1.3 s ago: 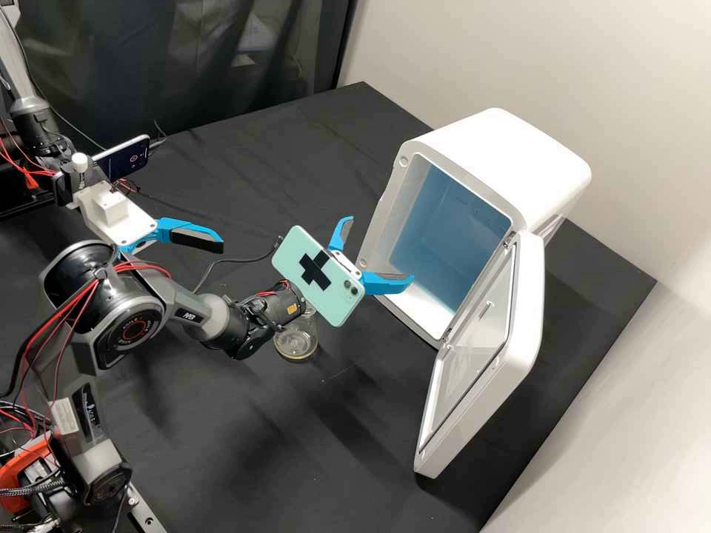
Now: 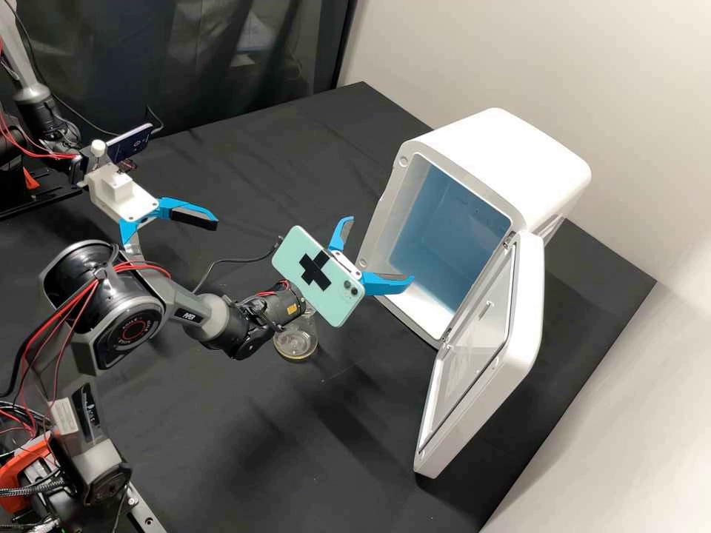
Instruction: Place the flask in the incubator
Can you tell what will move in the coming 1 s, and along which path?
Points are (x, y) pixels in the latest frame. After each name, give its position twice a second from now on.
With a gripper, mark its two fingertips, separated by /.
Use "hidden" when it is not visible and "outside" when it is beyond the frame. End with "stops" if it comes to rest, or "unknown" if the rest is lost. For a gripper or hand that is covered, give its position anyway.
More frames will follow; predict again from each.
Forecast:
left gripper: (217, 225)/(136, 261) (221, 206)/(157, 251) (221, 194)/(158, 244)

